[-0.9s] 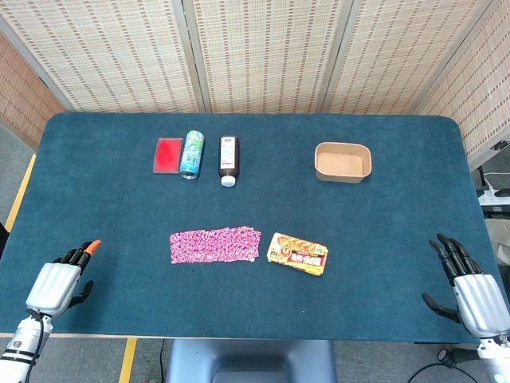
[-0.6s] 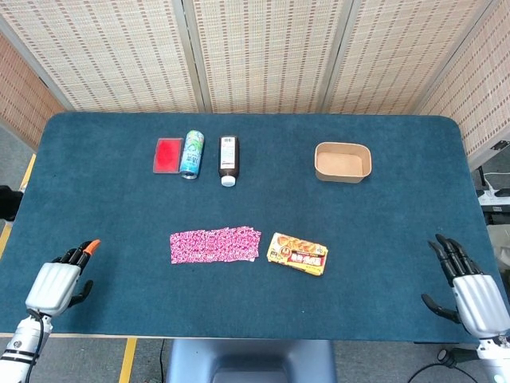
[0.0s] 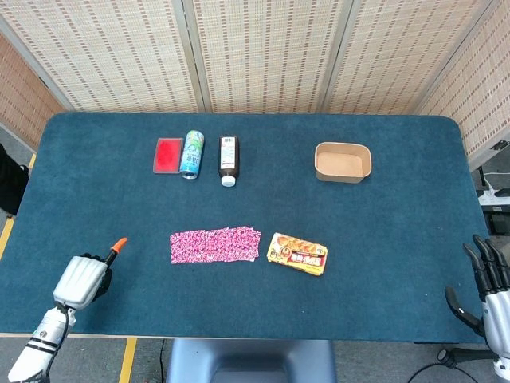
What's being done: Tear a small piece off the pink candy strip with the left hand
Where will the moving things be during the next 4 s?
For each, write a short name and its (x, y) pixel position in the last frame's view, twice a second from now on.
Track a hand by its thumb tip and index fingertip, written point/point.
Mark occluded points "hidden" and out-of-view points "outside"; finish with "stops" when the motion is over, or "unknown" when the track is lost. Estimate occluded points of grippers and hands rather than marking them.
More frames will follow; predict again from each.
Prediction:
pink patterned card: (180, 248) (180, 248) (180, 248) (180, 248) (169, 246) (139, 248) (124, 250) stops
left robot hand: (110, 271)/(126, 239) (139, 268)/(158, 239) (154, 269)/(174, 242) (156, 270)/(175, 245) (148, 268)/(164, 244) (124, 265)/(134, 244) (131, 266)/(144, 241) (158, 271)/(176, 245) (163, 272)/(182, 246)
right robot hand: (448, 288)/(465, 244) (445, 287)/(460, 243) (444, 288)/(458, 242) (444, 288)/(458, 241) stops

